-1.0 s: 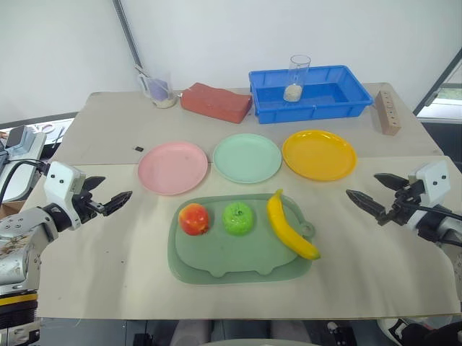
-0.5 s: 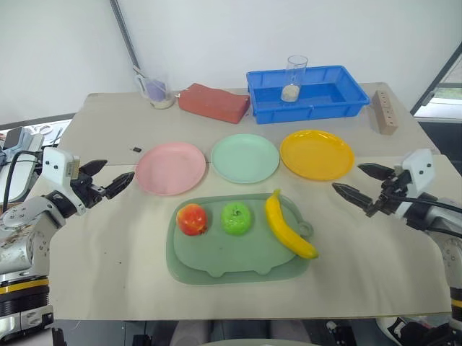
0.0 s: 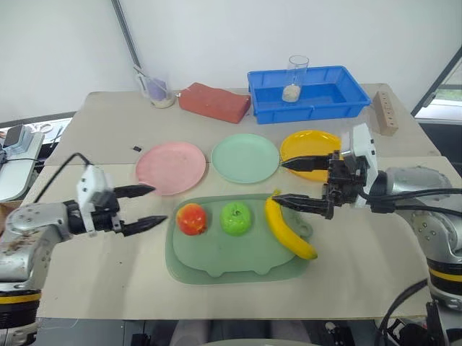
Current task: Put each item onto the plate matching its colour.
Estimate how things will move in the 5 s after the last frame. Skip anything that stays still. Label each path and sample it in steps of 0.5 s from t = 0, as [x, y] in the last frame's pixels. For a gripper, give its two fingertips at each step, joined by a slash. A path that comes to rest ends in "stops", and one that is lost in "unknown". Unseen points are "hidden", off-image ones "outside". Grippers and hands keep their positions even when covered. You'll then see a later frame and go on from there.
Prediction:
red-yellow apple: [192, 219] [192, 219] [188, 218] [183, 200] [163, 151] [167, 163] stops
green apple: [235, 219] [235, 219] [235, 219] [235, 219] [235, 219] [235, 219] [235, 219] [235, 219] [236, 218] [239, 212] [240, 192]
left gripper: [156, 188]/[168, 217] [187, 201]/[197, 231] [189, 204]/[202, 230] [183, 187]/[199, 210] [160, 144]/[180, 152] [162, 156]/[182, 164] [166, 149]/[186, 168] [211, 184]/[218, 215] [233, 198]/[237, 229] [238, 195]/[243, 224] [236, 176]/[246, 199]
right gripper: [280, 164]/[271, 197] [265, 161]/[261, 203] [266, 158]/[259, 199] [265, 152]/[255, 192] [240, 126]/[219, 162] [245, 131]/[224, 164] [267, 146]/[248, 178] [290, 163]/[276, 197] [296, 174]/[282, 210] [295, 180]/[282, 218] [293, 169]/[277, 205]

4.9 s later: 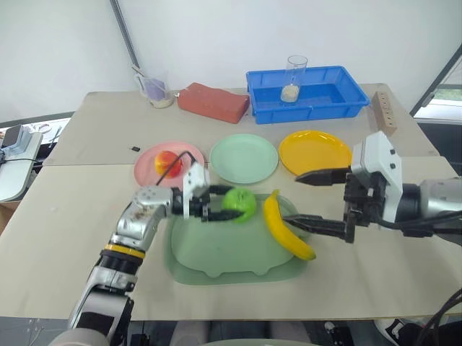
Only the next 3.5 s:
green apple: [239, 205] [245, 140] [246, 157] [238, 158] stops
yellow banana: [285, 230] [285, 230] [285, 230] [285, 230] [282, 223] [278, 216] [286, 189] [314, 158]
left gripper: [237, 188]/[244, 213] [234, 130]/[256, 140] [235, 150]/[257, 155] [219, 141]/[228, 173] [222, 154]/[226, 191] [225, 167]/[224, 210] [234, 157]/[236, 201] [246, 141]/[261, 175]
right gripper: [295, 180]/[282, 218] [289, 125]/[260, 154] [298, 133]/[270, 159] [302, 180]/[282, 205] [297, 193]/[281, 214] [291, 205]/[279, 222] [295, 186]/[286, 201] [315, 140]/[307, 161]

